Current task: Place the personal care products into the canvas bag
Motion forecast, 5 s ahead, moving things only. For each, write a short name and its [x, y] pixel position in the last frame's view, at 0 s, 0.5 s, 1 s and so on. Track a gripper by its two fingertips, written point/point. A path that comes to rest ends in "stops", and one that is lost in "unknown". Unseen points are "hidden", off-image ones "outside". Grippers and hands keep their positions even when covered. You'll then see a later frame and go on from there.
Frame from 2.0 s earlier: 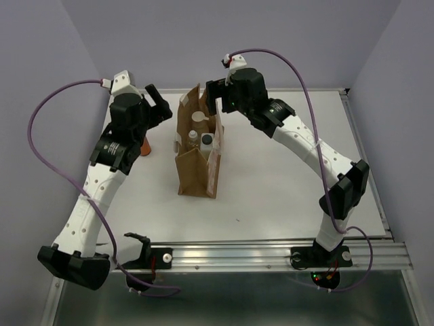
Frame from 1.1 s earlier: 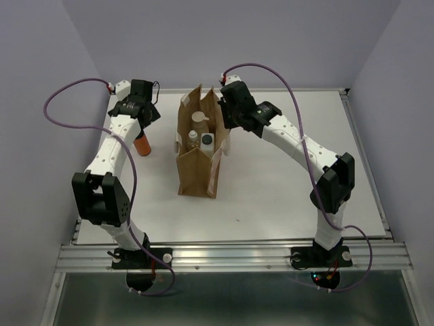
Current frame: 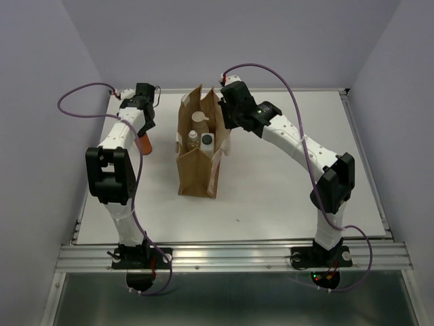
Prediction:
orange bottle with dark top: [143, 141] [152, 122] [187, 67] [198, 82] [210, 96] [216, 106] [207, 105] [203, 105] hidden hidden hidden
beige pump bottle: [199, 124] [199, 124] [200, 124] [201, 125] [202, 125] [203, 125] [204, 125] [205, 125] [207, 125] [209, 126] [211, 126]
robot's left gripper: [132, 136]/[143, 130] [136, 118]/[151, 111] [173, 63]/[194, 60] [193, 102]/[211, 102] [202, 98]/[220, 97] [202, 99]/[220, 97] [187, 97]/[205, 93] [177, 83]/[194, 78] [185, 87]/[201, 84] [188, 93]/[205, 89] [191, 97]/[206, 90]

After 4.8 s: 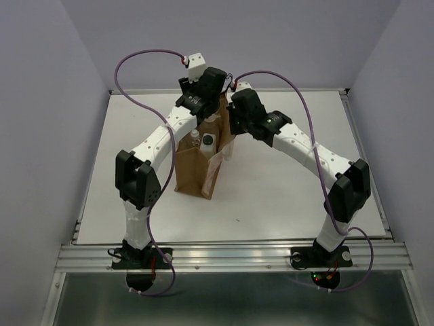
robot's left gripper: [190, 96]/[205, 90] [191, 97]/[206, 90] [195, 95]/[210, 88] [201, 93]/[216, 87] [201, 99]/[216, 94] [203, 103]/[218, 98] [202, 102]/[224, 95] [211, 99]/[219, 97] [211, 100]/[219, 98] [209, 103]/[217, 101] [209, 104]/[217, 101]

